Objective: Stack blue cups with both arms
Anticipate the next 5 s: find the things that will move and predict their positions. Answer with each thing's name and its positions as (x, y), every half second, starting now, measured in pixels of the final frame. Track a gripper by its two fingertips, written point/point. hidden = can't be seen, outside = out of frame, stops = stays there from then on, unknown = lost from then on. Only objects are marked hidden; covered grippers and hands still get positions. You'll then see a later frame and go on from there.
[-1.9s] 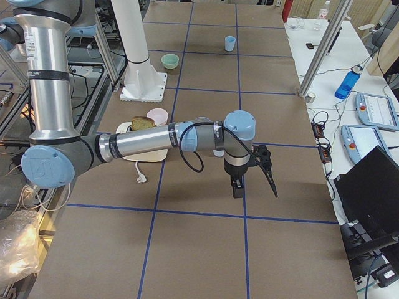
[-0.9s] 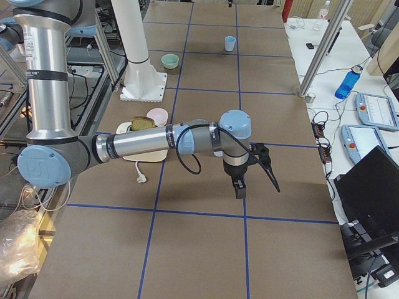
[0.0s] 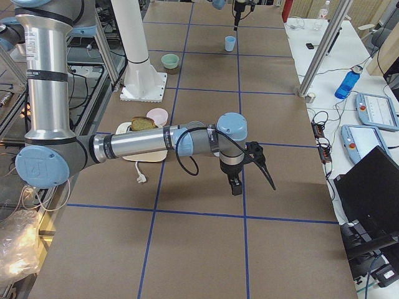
light blue cup: (230, 44) (230, 44) (230, 44) (230, 44) (230, 44) (230, 44) (230, 42) (231, 48) (229, 58) (227, 68) (226, 77)
robot's left gripper: (235, 25)/(234, 30) (236, 29)/(235, 34) (234, 31)/(233, 36) (232, 34)/(230, 38) (230, 36)/(229, 39) (230, 38)/(229, 39) (229, 37)/(229, 37) (231, 40)/(231, 41) (227, 52)/(227, 52) (224, 64)/(224, 64) (224, 70)/(224, 71)
robot's right gripper: (227, 173)/(235, 193) (224, 167)/(232, 186) (223, 165)/(231, 184) (221, 163)/(230, 181) (221, 159)/(230, 176) (220, 152)/(229, 167) (222, 144)/(228, 154) (223, 138)/(228, 146) (223, 140)/(228, 148) stops

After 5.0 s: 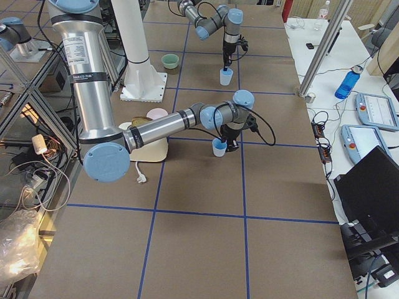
light blue cup: (219, 147) (219, 147) (219, 147) (219, 147) (219, 147) (219, 147) (219, 147) (219, 146) (220, 145) (222, 136) (227, 114)
robot's left gripper: (224, 70)/(224, 70) (223, 74)/(223, 74) (223, 76)/(223, 76) (223, 77)/(223, 78) (222, 78)/(222, 78) (222, 78)/(222, 78) (222, 77)/(223, 78) (225, 73)/(226, 75) (226, 71)/(227, 73) (227, 67)/(228, 69) (233, 50)/(233, 52)
robot's right gripper: (223, 143)/(227, 151) (220, 143)/(224, 151) (221, 142)/(225, 150) (223, 144)/(227, 152) (222, 144)/(226, 152) (221, 145)/(225, 152) (220, 147)/(222, 151) (221, 148)/(222, 151) (222, 149)/(223, 149) (226, 144)/(226, 145) (232, 123)/(232, 123)

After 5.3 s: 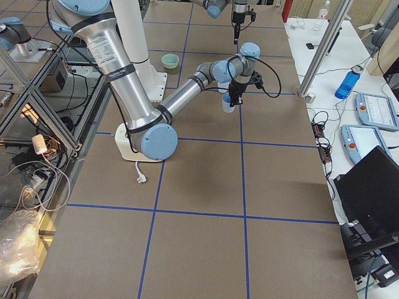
light blue cup: (229, 103) (223, 84) (222, 73) (224, 72) (225, 73) (223, 73) (223, 74) (223, 76) (223, 79) (223, 82) (223, 82)
robot's left gripper: (234, 43)/(234, 45) (233, 36)/(232, 37) (231, 32)/(230, 33) (231, 31)/(230, 33) (231, 31)/(230, 33) (231, 31)/(230, 33) (231, 31)/(230, 33) (231, 31)/(230, 33) (231, 31)/(230, 33) (234, 26)/(233, 27) (240, 11)/(238, 14)
robot's right gripper: (231, 107)/(231, 108) (224, 86)/(224, 86) (221, 76)/(221, 77) (226, 74)/(226, 74) (226, 76)/(226, 76) (224, 75)/(224, 76) (224, 76)/(224, 77) (224, 78)/(224, 78) (224, 75)/(225, 80) (234, 73)/(237, 85) (251, 106)/(256, 119)

